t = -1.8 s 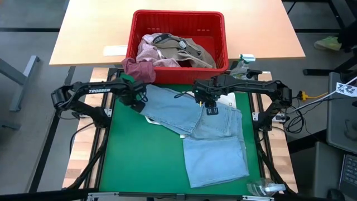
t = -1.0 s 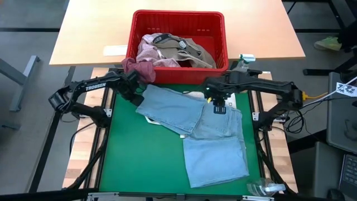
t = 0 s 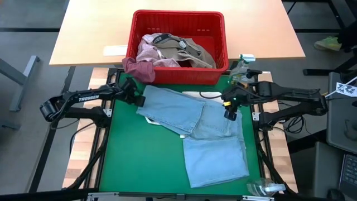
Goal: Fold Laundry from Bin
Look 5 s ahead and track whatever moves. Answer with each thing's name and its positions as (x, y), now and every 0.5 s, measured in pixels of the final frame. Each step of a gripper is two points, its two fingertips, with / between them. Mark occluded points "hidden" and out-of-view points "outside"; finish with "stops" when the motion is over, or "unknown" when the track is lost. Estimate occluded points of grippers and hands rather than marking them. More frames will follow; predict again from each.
light blue jeans: (201, 135) (201, 135) (201, 135) (201, 134) (202, 133) (204, 134) (210, 136) (212, 138) (214, 140) stops
robot's left gripper: (139, 102)/(143, 103) (140, 104)/(143, 105) (143, 103)/(143, 103) (145, 97)/(145, 97) (151, 98)/(151, 98) (161, 100)/(161, 100) (182, 98)/(182, 98) (212, 107)/(212, 107) (234, 121)/(234, 121) (233, 121)/(234, 122) (231, 115)/(233, 119)
robot's right gripper: (222, 105)/(224, 99) (221, 104)/(223, 99) (221, 104)/(223, 99) (221, 98)/(223, 93) (219, 98)/(222, 92) (219, 98)/(221, 92) (219, 98)/(221, 92) (226, 96)/(228, 91) (230, 94)/(233, 89) (230, 95)/(232, 89) (235, 107)/(237, 103)

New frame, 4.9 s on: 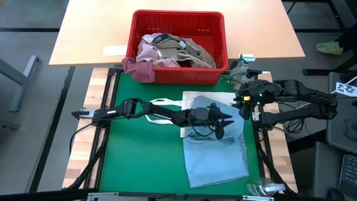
robot's left gripper: (233, 117)/(234, 121) (214, 117)/(214, 121) (201, 125)/(201, 129) (193, 130)/(193, 133) (194, 131)/(195, 133) (195, 132)/(196, 134) (196, 132)/(196, 134) (196, 131)/(196, 133) (197, 134)/(198, 136) (199, 134)/(199, 136) (207, 131)/(207, 136)
robot's right gripper: (231, 105)/(233, 100) (239, 110)/(242, 106) (238, 106)/(241, 102) (240, 102)/(243, 98) (238, 107)/(240, 103) (238, 112)/(240, 109) (237, 118)/(239, 115) (238, 115)/(238, 114) (233, 101)/(233, 101) (233, 102)/(234, 101) (240, 101)/(243, 98)

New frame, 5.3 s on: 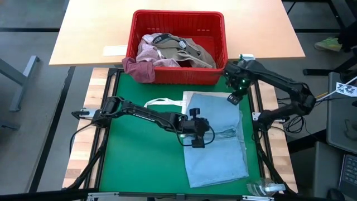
light blue jeans: (215, 140) (215, 140) (215, 140) (214, 140) (212, 139) (210, 137) (207, 136) stops
white printed tote bag: (202, 114) (202, 114) (202, 114) (203, 115) (200, 114) (196, 112) (191, 111) stops
robot's left gripper: (206, 125)/(207, 129) (199, 127)/(200, 130) (192, 130)/(193, 132) (191, 132)/(192, 134) (190, 129)/(191, 131) (185, 127)/(186, 130) (187, 128)/(187, 130) (191, 114)/(193, 116) (189, 99)/(191, 100) (186, 97)/(188, 98) (190, 97)/(191, 99)
robot's right gripper: (236, 100)/(239, 97) (223, 111)/(225, 106) (231, 127)/(233, 123) (232, 133)/(234, 129) (228, 129)/(231, 125) (221, 122)/(224, 118) (220, 121)/(222, 117) (214, 106)/(216, 101) (217, 94)/(220, 90) (219, 101)/(222, 97) (218, 99)/(221, 95)

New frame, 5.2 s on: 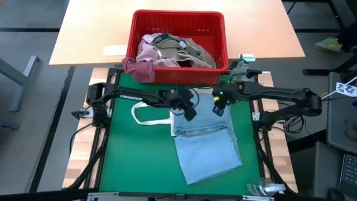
robot's left gripper: (194, 105)/(195, 106) (193, 139)/(193, 142) (189, 148)/(190, 155) (191, 128)/(193, 135) (181, 102)/(185, 106) (175, 97)/(180, 100) (176, 94)/(181, 95) (179, 97)/(183, 99) (182, 97)/(183, 98) stops
robot's right gripper: (214, 104)/(216, 99) (216, 133)/(216, 128) (217, 144)/(215, 138) (216, 137)/(216, 127) (216, 114)/(220, 106) (219, 107)/(223, 99) (220, 105)/(224, 98) (224, 107)/(228, 99) (227, 101)/(233, 94) (222, 103)/(228, 97) (221, 107)/(227, 101)

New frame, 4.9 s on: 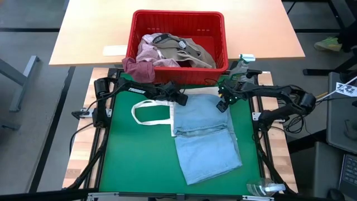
light blue jeans: (205, 137) (205, 138) (205, 138) (206, 136) (207, 134) (209, 136) (211, 141) (214, 152) (216, 161) (216, 164) (216, 167)
white printed tote bag: (190, 111) (189, 112) (189, 112) (190, 111) (190, 109) (190, 109) (190, 112) (190, 119) (190, 125) stops
robot's left gripper: (182, 98)/(183, 99) (182, 98)/(183, 99) (182, 99)/(183, 99) (184, 96)/(184, 96) (187, 97)/(187, 98) (190, 100)/(190, 100) (194, 117)/(195, 117) (192, 139)/(193, 140) (193, 151)/(193, 152) (193, 151)/(193, 152) (192, 162)/(192, 163)
robot's right gripper: (221, 106)/(227, 100) (220, 109)/(226, 104) (222, 107)/(222, 106) (222, 103)/(223, 101) (222, 97)/(222, 96) (224, 96)/(225, 94) (226, 109)/(226, 107) (232, 127)/(233, 125) (237, 141)/(237, 139) (237, 146)/(236, 144) (241, 162)/(241, 160)

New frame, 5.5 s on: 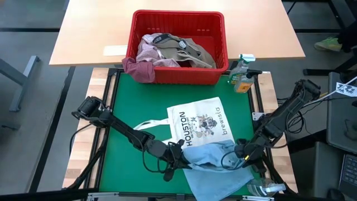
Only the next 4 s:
light blue jeans: (216, 169) (216, 170) (213, 166) (209, 153) (209, 149) (212, 153) (215, 157) (218, 158) (219, 158)
white printed tote bag: (192, 126) (192, 126) (193, 121) (192, 111) (191, 107) stops
robot's left gripper: (192, 168)/(191, 169) (193, 178)/(192, 179) (191, 182)/(191, 183) (188, 159)/(188, 160) (195, 156)/(195, 156) (198, 160)/(198, 161) (199, 167)/(199, 168) (200, 167)/(200, 170) (199, 162)/(198, 167)
robot's right gripper: (244, 168)/(243, 166) (245, 172)/(244, 170) (240, 169)/(239, 168) (231, 152)/(231, 150) (234, 139)/(234, 137) (238, 140)/(238, 138) (244, 154)/(243, 152) (249, 159)/(248, 156) (252, 162)/(250, 155)

